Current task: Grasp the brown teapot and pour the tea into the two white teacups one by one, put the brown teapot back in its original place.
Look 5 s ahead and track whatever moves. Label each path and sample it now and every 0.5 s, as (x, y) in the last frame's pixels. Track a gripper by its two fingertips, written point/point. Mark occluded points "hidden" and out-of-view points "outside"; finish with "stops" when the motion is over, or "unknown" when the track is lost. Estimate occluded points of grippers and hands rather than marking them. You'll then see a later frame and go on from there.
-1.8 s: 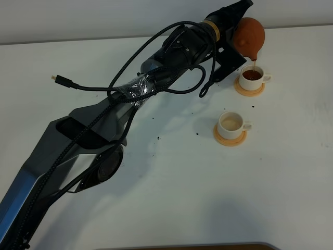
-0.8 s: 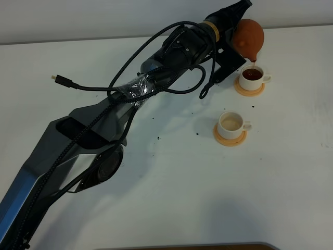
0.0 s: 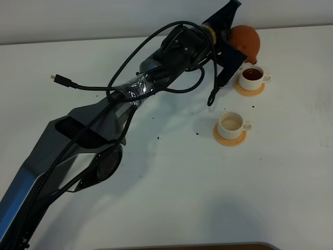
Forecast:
brown teapot: (243, 42) (234, 39) (211, 44) (208, 63) (208, 77) (212, 67) (201, 63) (180, 76) (153, 107) (163, 109) (184, 100)
black robot gripper: (225, 30)/(226, 26) (213, 32)/(213, 28) (189, 48)/(188, 44) (188, 71)/(186, 68) (189, 87)/(186, 84) (191, 78)/(188, 75) (179, 74)/(176, 70) (158, 85)/(155, 81) (130, 113)/(128, 109) (139, 110)/(138, 105) (160, 96)/(160, 92)

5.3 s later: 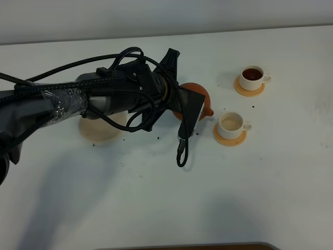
brown teapot: (190, 102) (199, 98) (206, 95) (211, 95) (213, 97) (215, 93) (215, 91) (220, 87) (226, 81) (228, 80) (228, 83)
black robot gripper: (168, 96)/(168, 91) (176, 91)/(177, 86) (183, 86)/(184, 82) (189, 85)/(190, 80) (191, 85)/(193, 81) (196, 80)/(198, 75) (198, 76)/(200, 72) (204, 71)/(206, 67) (210, 65)/(212, 60) (211, 63)/(214, 59) (213, 65)/(216, 61)

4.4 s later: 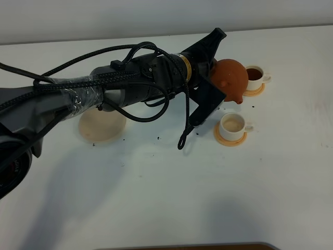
brown teapot: (228, 80) (228, 83) (229, 85) (228, 88) (228, 88) (230, 88) (233, 87) (235, 87) stops
black robot gripper: (211, 63)/(214, 59) (213, 65)/(216, 60) (215, 66)/(217, 62) (217, 67)/(219, 63) (220, 67)/(222, 62) (224, 65)/(226, 61) (228, 64)/(229, 60) (231, 63)/(232, 59) (233, 62)/(234, 58) (234, 62)/(234, 58) (236, 61)/(236, 57)

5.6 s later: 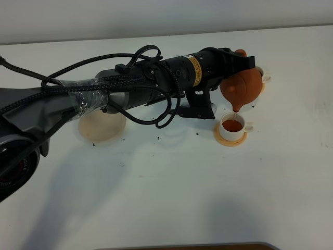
brown teapot: (241, 84) (240, 84) (245, 82) (245, 81) (246, 81) (246, 81) (243, 83) (233, 77) (208, 64) (186, 80) (188, 121)
black robot gripper: (240, 58)/(240, 54) (240, 58)/(240, 54) (246, 56)/(245, 52) (247, 56)/(246, 52) (248, 56)/(247, 51) (248, 55)/(247, 51) (242, 58)/(242, 53) (223, 57)/(225, 53) (188, 56)/(189, 52) (162, 87)/(160, 82) (165, 134)/(161, 130)

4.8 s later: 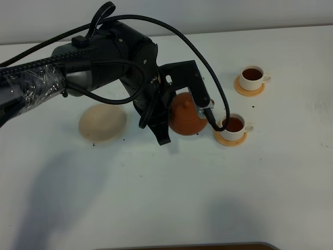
brown teapot: (187, 114) (188, 133) (143, 112) (86, 103) (94, 114) (99, 117) stops
black robot gripper: (164, 128)/(161, 124) (166, 146)/(162, 142) (124, 129)/(120, 126) (73, 123)/(68, 121) (82, 133)/(77, 131) (88, 138)/(83, 136) (89, 140)/(81, 137) (88, 142)/(71, 137) (66, 167)/(45, 161) (32, 220)/(11, 213) outside

